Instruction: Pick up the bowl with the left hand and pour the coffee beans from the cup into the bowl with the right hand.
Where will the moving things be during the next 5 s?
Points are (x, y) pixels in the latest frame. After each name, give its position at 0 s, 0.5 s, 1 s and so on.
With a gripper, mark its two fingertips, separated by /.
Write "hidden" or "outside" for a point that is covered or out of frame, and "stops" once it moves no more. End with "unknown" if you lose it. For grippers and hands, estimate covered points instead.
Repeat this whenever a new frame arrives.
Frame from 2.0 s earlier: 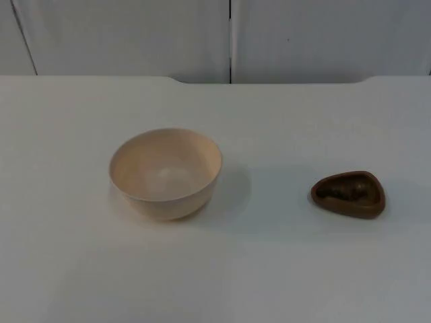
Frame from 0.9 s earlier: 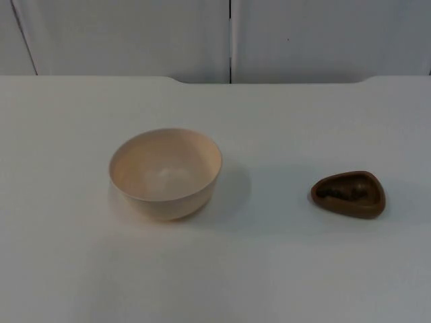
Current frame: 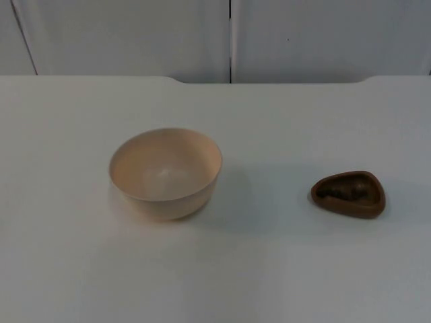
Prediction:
peach plastic bowl: (166, 174) (166, 174) (166, 174) (166, 174) (166, 174) (166, 174) (166, 174) (166, 174) (166, 174) (160, 171) (159, 158)
robot's left gripper: outside outside outside/(64, 46) (40, 105)/(103, 97) (65, 137)/(123, 125) (75, 154)/(132, 141) (77, 166)/(132, 157) (79, 171)/(129, 164) (92, 169)/(122, 165) (109, 166)/(111, 166) (111, 164)/(112, 164)

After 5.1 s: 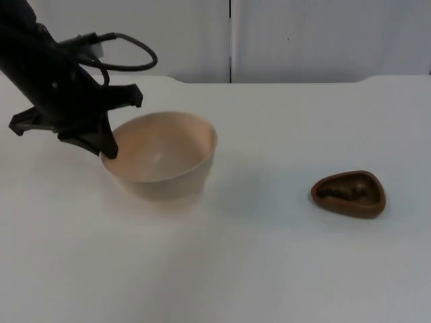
peach plastic bowl: (160, 155) (163, 138) (207, 164) (224, 182) (224, 182) (227, 181) (229, 180) stops
robot's left gripper: (110, 156)/(111, 156) (100, 125)/(100, 125) (159, 148)/(160, 149) (172, 157)/(173, 157) (172, 156)/(173, 156) (175, 156)/(176, 156) (176, 155)/(177, 155) (177, 154)/(178, 154) stops
robot's right gripper: outside outside outside outside outside outside outside outside (410, 85)/outside (374, 140)/outside (369, 154)/(430, 151)

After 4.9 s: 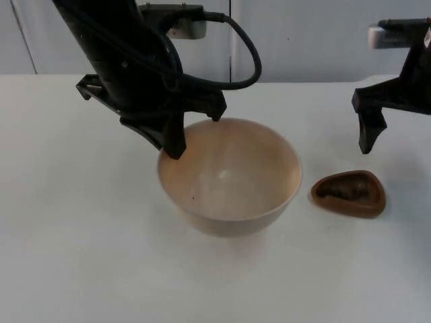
brown teardrop-shaped cup: (350, 194) (350, 194) (350, 194) (350, 194) (350, 194) (350, 194) (350, 194) (350, 194) (351, 194) (355, 190) (370, 140)
coffee beans: (342, 193) (342, 193) (342, 193) (342, 193) (342, 193) (342, 193) (342, 193) (342, 193) (343, 193) (346, 190) (360, 141)
robot's right gripper: (370, 148)/outside (358, 175)/(415, 170) (352, 188)/(402, 185) (347, 188)/(394, 187) (362, 198)/(409, 199) (363, 200)/(409, 200) (359, 200)/(405, 196) (365, 200)/(399, 197) (367, 197)/(394, 195) (374, 191)/(381, 190) (389, 144)/(396, 143)

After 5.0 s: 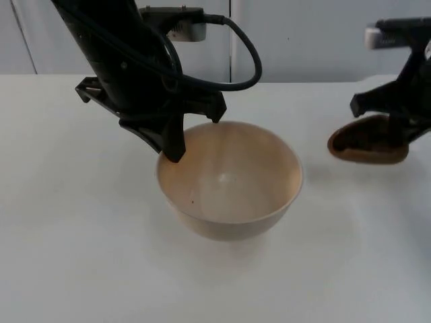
peach plastic bowl: (230, 180) (230, 180) (228, 183) (228, 185) (228, 184) (227, 183) (223, 178) (222, 173) (220, 170) stops
brown teardrop-shaped cup: (370, 140) (415, 80) (426, 68) (416, 59) (389, 72) (365, 82) (355, 77) (339, 72) (329, 47) (317, 32) (306, 19)
coffee beans: (360, 141) (405, 83) (423, 71) (411, 63) (375, 79) (344, 91) (334, 88) (318, 84) (308, 59) (296, 48) (287, 38)
robot's left gripper: (177, 155)/(178, 155) (177, 155)/(178, 156) (176, 156)/(177, 157) (175, 159)/(176, 159) (175, 159)/(176, 159) (173, 157)/(174, 157) (169, 154)/(170, 154) (169, 150)/(170, 150) (166, 148)/(167, 148) stops
robot's right gripper: (389, 144)/(396, 143) outside outside outside (426, 58)/outside (383, 73)/(391, 70) (373, 69)/(380, 65) (357, 60)/(365, 55) (351, 31)/(359, 26) (330, 22)/(337, 16) outside

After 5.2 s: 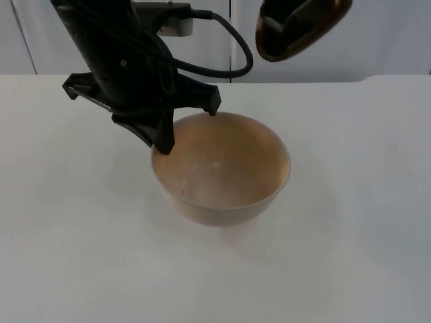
brown teardrop-shaped cup: (302, 14) (287, 7) (289, 3) (283, 3) (280, 4) (275, 4) (265, 3) (264, 3) (284, 12) (304, 33) (320, 51)
coffee beans: (283, 34) (270, 21) (277, 11) (273, 8) (271, 14) (257, 57) (227, 158) (214, 198) stops
robot's right gripper: outside outside outside outside outside outside outside outside outside (312, 17)/(318, 10) (337, 45)/(344, 42)

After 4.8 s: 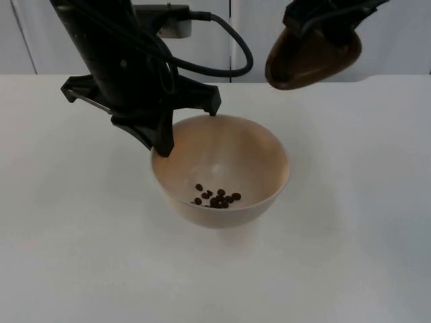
peach plastic bowl: (220, 172) (220, 172) (221, 169) (223, 181) (216, 197) (205, 195) (200, 194) stops
brown teardrop-shaped cup: (313, 51) (334, 50) (362, 58) (383, 86) (382, 116) (375, 139) (367, 163) (362, 178) (360, 188) stops
coffee beans: (215, 200) (214, 200) (216, 197) (216, 208) (209, 223) (201, 220) stops
robot's left gripper: (166, 149)/(167, 149) (166, 149)/(166, 150) (166, 149)/(167, 149) (171, 157)/(172, 157) (169, 178)/(170, 178) (162, 178)/(162, 179) (155, 175)/(156, 175) (155, 181)/(155, 181) (155, 181)/(155, 181) (154, 181)/(155, 182) (134, 184)/(174, 190)
robot's right gripper: (330, 38)/(336, 34) (351, 46)/(357, 44) (384, 44)/(391, 42) (410, 91)/(417, 90) (404, 118)/(411, 117) (395, 140)/(402, 140) (387, 159)/(394, 158) (381, 176)/(388, 175) (380, 191)/(386, 191) (380, 190)/(387, 190) (362, 188)/(402, 187)

